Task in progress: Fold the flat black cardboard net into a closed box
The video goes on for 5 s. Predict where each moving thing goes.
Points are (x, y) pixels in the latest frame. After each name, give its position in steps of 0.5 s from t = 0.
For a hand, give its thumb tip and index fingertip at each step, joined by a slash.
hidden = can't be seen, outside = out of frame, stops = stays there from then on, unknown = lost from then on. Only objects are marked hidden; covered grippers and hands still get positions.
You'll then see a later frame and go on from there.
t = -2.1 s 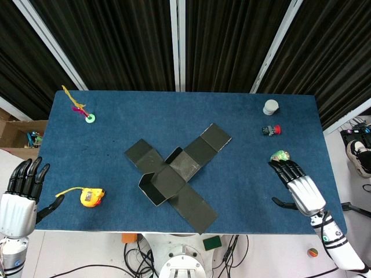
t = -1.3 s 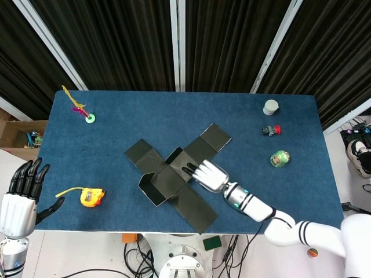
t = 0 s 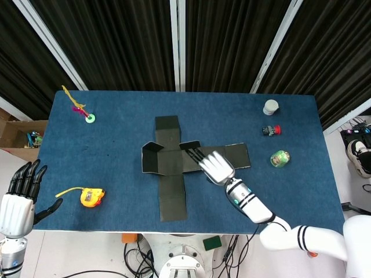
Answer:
black cardboard box: (183, 164) (183, 164) (183, 164) (183, 164) (183, 164) (182, 166) (179, 168) (177, 169) (176, 170) (174, 169) (171, 170)
left robot hand: (62, 199)/(46, 166) (67, 200)/(55, 167) (67, 202)/(56, 168) (67, 202)/(56, 168) (69, 200)/(60, 165) (91, 191)/(88, 154) (124, 180)/(129, 143) (144, 183)/(148, 144) (155, 188)/(157, 148) (157, 192)/(160, 153) (159, 196)/(160, 161)
right robot hand: (208, 179)/(186, 151) (226, 176)/(221, 141) (214, 171)/(210, 139) (209, 173)/(203, 143) (209, 172)/(203, 142) (207, 172)/(200, 142) (204, 172)/(194, 143) (197, 172)/(185, 144) (187, 173)/(173, 148) (178, 174)/(162, 152) (173, 178)/(155, 156)

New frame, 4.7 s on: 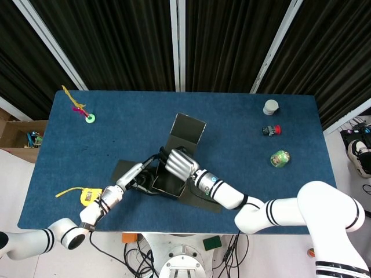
black cardboard box: (173, 169) (170, 171) (170, 175) (171, 176) (169, 173) (159, 161) (137, 138) (134, 136) (137, 142) (141, 147) (149, 153)
left robot hand: (159, 193)/(162, 155) (160, 197)/(159, 164) (160, 199)/(158, 168) (158, 199)/(158, 169) (155, 196)/(153, 167) (144, 186)/(141, 158) (119, 166)/(114, 143) (122, 164)/(116, 142) (131, 171)/(125, 147) (137, 179)/(132, 150) (145, 184)/(140, 154)
right robot hand: (176, 176)/(159, 153) (172, 180)/(153, 158) (171, 182)/(148, 160) (182, 181)/(155, 154) (189, 181)/(165, 145) (196, 180)/(183, 137) (237, 175)/(237, 134) (217, 181)/(215, 140) (188, 183)/(176, 144) (179, 182)/(162, 155) (176, 185)/(161, 167)

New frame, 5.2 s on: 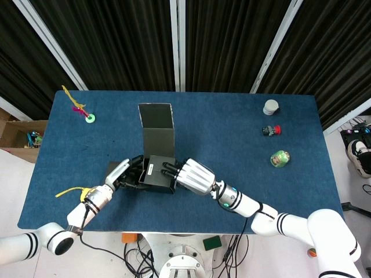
black cardboard box: (152, 155) (167, 162) stops
left robot hand: (149, 186)/(144, 156) (159, 193)/(159, 163) (160, 193)/(158, 162) (162, 195)/(159, 162) (163, 196)/(159, 163) stops
right robot hand: (176, 186)/(162, 171) (185, 191)/(172, 178) (185, 192)/(170, 181) (184, 193)/(170, 182) (184, 194)/(170, 182) (184, 195)/(169, 184) (183, 197)/(168, 186) (182, 198)/(165, 186) (183, 197)/(166, 184) (184, 199)/(169, 186) (184, 197)/(170, 186)

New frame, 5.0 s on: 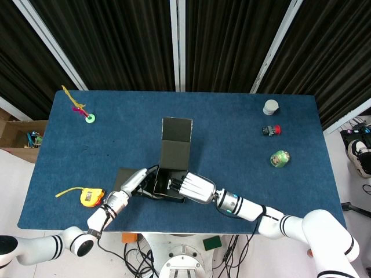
black cardboard box: (166, 163) (165, 161) (166, 162) (165, 161) (164, 160) (164, 161) (166, 161) (166, 162) (166, 162) (161, 150) (162, 139)
left robot hand: (163, 198)/(159, 166) (163, 196)/(158, 164) (163, 196)/(158, 164) (162, 196)/(157, 164) (161, 195)/(156, 164) (160, 197)/(156, 163) (158, 199)/(159, 160) (144, 192)/(140, 150) (142, 193)/(137, 149) (139, 193)/(135, 153) (134, 193)/(133, 163)
right robot hand: (184, 197)/(170, 186) (185, 194)/(175, 183) (185, 195)/(178, 186) (185, 195)/(176, 186) (185, 193)/(175, 183) (189, 190)/(171, 175) (203, 189)/(181, 165) (210, 200)/(211, 162) (178, 201)/(189, 166) (176, 184)/(184, 150) (173, 174)/(184, 143)

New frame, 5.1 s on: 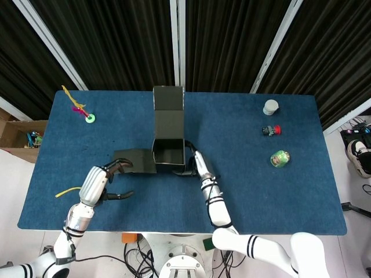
black cardboard box: (162, 137) (170, 126) (171, 144) (172, 149) (170, 152) (168, 155) (168, 158) (169, 160) (168, 160) (167, 161) (164, 162)
left robot hand: (133, 193)/(132, 165) (141, 208)/(144, 191) (137, 178)/(129, 162) (148, 183)/(152, 162) (155, 189)/(165, 168) (159, 192)/(169, 172) (162, 194)/(169, 174) (165, 194)/(173, 176) (165, 194)/(171, 179) (166, 194)/(173, 180) (165, 195)/(171, 182)
right robot hand: (173, 172)/(184, 141) (180, 164)/(196, 135) (186, 184)/(198, 152) (181, 190)/(191, 157) (179, 193)/(187, 160) (181, 195)/(186, 162) (183, 197)/(187, 163) (185, 198)/(187, 164) (185, 198)/(186, 164) (184, 199)/(185, 165) (184, 199)/(183, 165)

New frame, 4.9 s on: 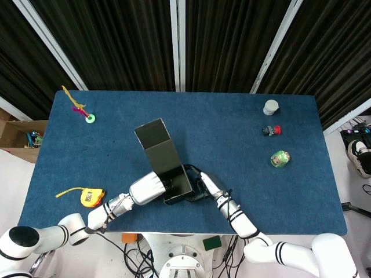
black cardboard box: (165, 162) (161, 163) (161, 160) (161, 159) (166, 154) (180, 151) (186, 153) stops
left robot hand: (165, 195)/(172, 181) (165, 196)/(171, 183) (163, 195)/(169, 181) (162, 194)/(170, 178) (162, 190)/(169, 175) (156, 188)/(165, 175) (149, 187)/(160, 160) (150, 192)/(152, 153) (163, 193)/(168, 157) (172, 193)/(171, 158) (176, 192)/(174, 162)
right robot hand: (184, 199)/(184, 165) (184, 199)/(181, 166) (183, 197)/(181, 164) (184, 195)/(182, 163) (187, 191)/(188, 156) (190, 194)/(196, 156) (210, 192)/(214, 152) (228, 176)/(231, 140) (230, 175)/(232, 140) (233, 175)/(236, 141) (237, 175)/(240, 142)

